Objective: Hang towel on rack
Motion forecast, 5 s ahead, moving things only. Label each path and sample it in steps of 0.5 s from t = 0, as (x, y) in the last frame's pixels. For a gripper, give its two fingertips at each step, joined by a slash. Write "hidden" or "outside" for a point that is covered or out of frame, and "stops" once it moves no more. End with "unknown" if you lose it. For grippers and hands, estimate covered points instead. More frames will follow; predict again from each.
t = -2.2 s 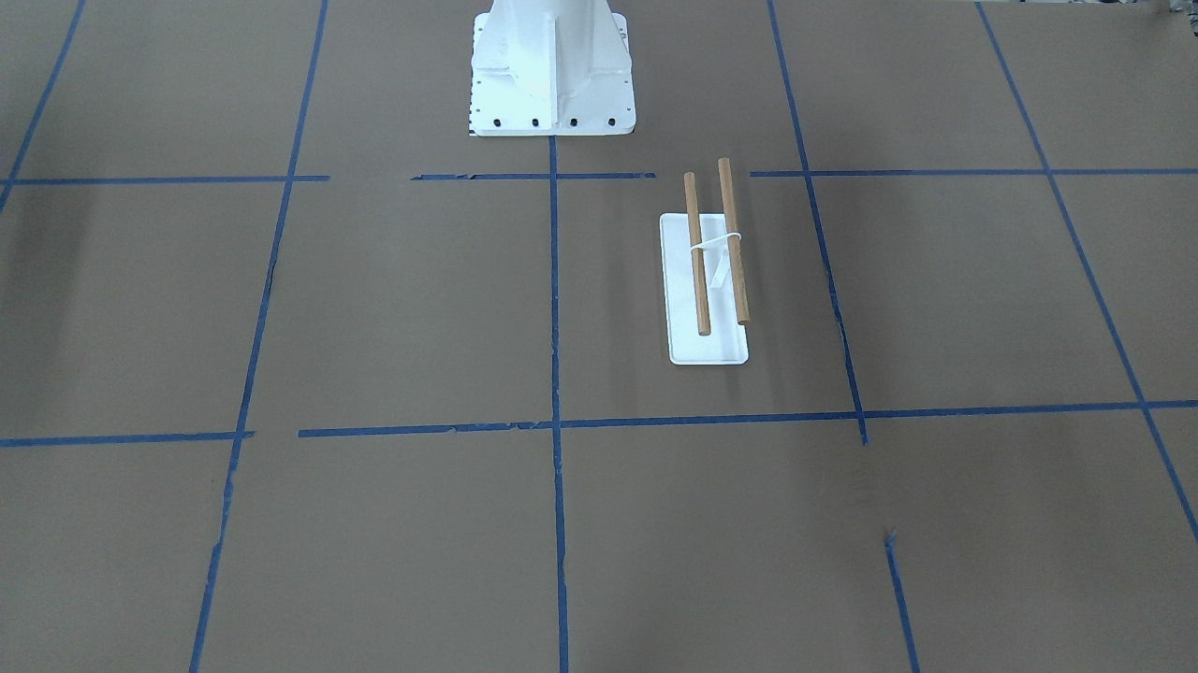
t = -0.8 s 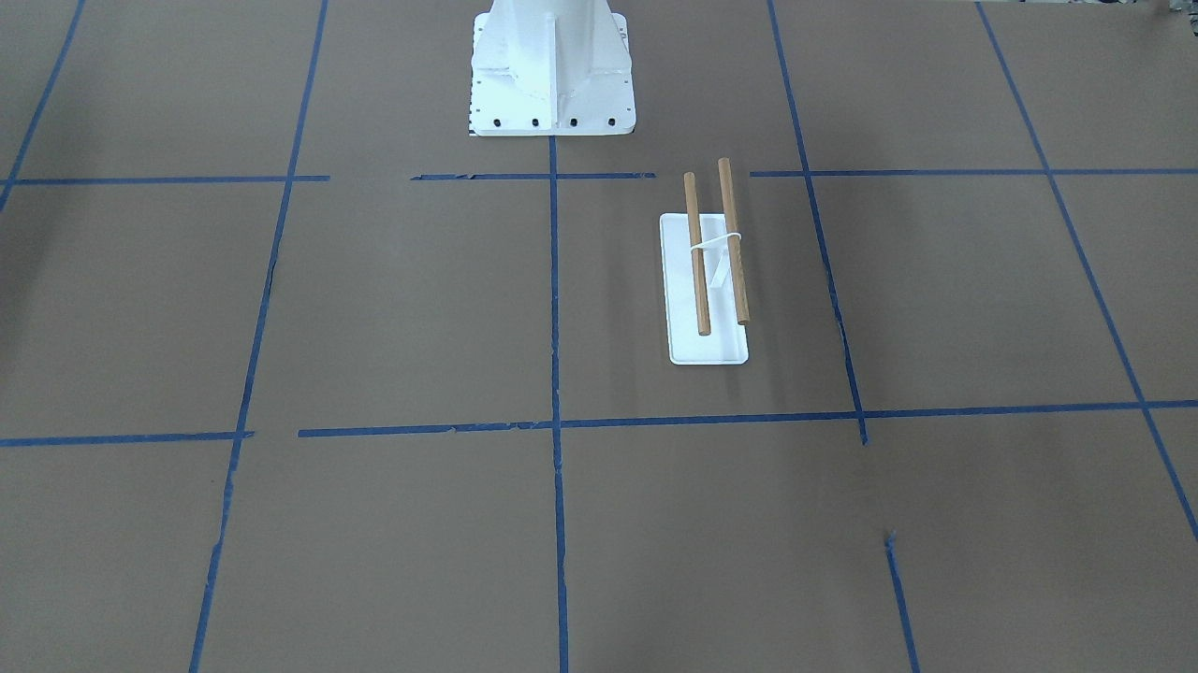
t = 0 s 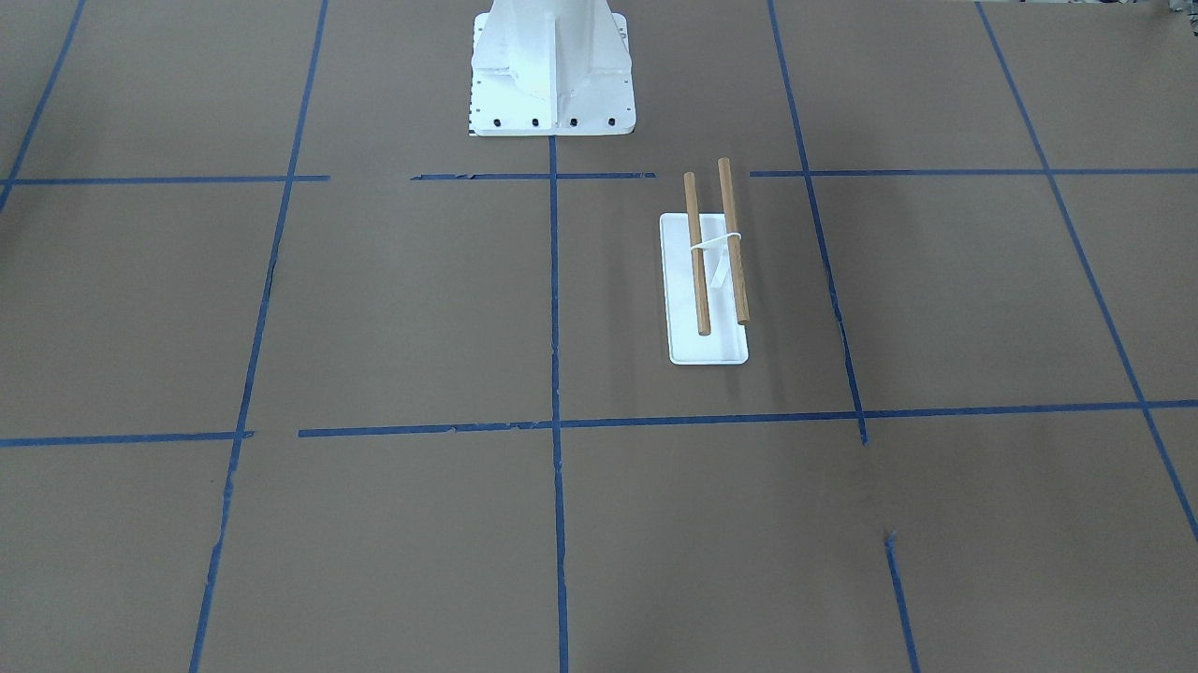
purple towel: hidden hidden (8, 389) (149, 390) (322, 351) (496, 299) (577, 270) (591, 258) (599, 249) (600, 247) (626, 272)
robot's left gripper: outside outside outside outside outside/(1163, 273) (949, 290)/(887, 289) (732, 259)/(681, 276) (671, 247)/(627, 267) (643, 250)/(626, 258) (637, 253)/(636, 254) (651, 247)/(649, 247)
robot's right gripper: outside outside outside (42, 362)/(39, 364) (320, 285)/(318, 287) (494, 236)/(492, 238) (563, 205)/(561, 206) (571, 193)/(570, 195) (574, 188)/(572, 190) (570, 186)/(568, 189) (543, 175)/(504, 214)

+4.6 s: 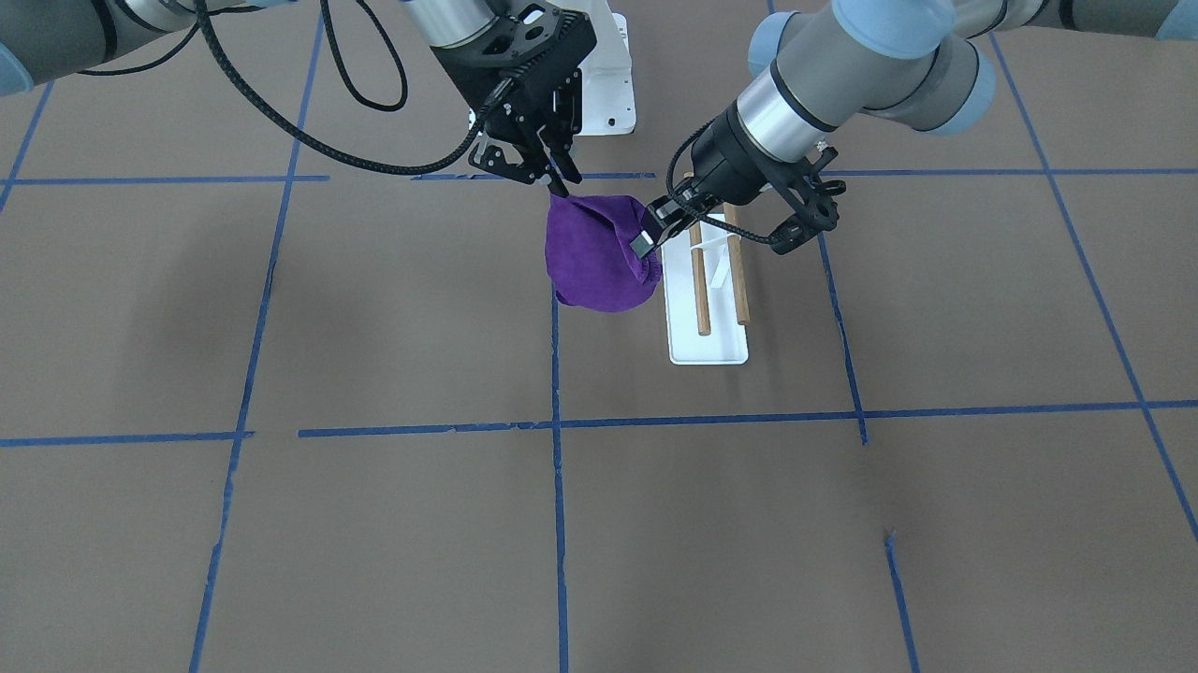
purple towel: (603, 252) (632, 277) (667, 279) (705, 268) (713, 268) (710, 271) stops
robot's left gripper: (638, 252)/(636, 253) (657, 244)/(655, 245) (707, 238)/(706, 238) (799, 247)/(797, 248) (827, 263)/(825, 263) (845, 279)/(836, 282) (933, 281)/(882, 283) (1152, 287)/(1075, 275) outside outside outside
robot's right gripper: (568, 186)/(563, 191) (530, 176)/(479, 224) (431, 225)/(364, 271) (304, 270)/(230, 316) (183, 287)/(102, 338) (135, 290)/(48, 340) (10, 283)/outside outside outside stops

